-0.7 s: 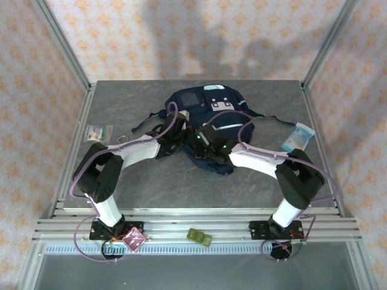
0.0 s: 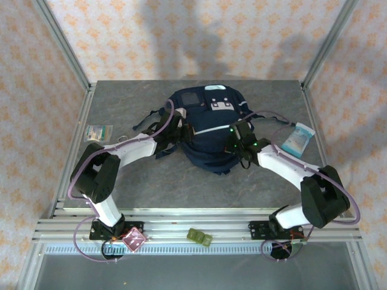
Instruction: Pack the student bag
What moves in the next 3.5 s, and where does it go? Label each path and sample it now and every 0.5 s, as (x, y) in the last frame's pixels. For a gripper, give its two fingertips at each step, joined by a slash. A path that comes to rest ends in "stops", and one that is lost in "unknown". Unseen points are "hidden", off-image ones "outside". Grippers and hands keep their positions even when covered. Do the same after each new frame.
navy blue backpack: (208, 126) (209, 125) (209, 124) (207, 122) (206, 119) stops
left gripper: (194, 134)/(193, 131) (194, 139)/(193, 136) (193, 142)/(193, 139) (193, 138)/(192, 133) (192, 133)/(191, 128) (169, 135)/(176, 128) (131, 141)/(150, 133) (100, 145)/(129, 136)
right gripper: (227, 147)/(227, 144) (208, 147)/(209, 145) (196, 147)/(196, 144) (207, 141)/(207, 139) (218, 135)/(218, 133) (235, 132)/(242, 135) (257, 131)/(274, 142) (274, 130)/(299, 148)

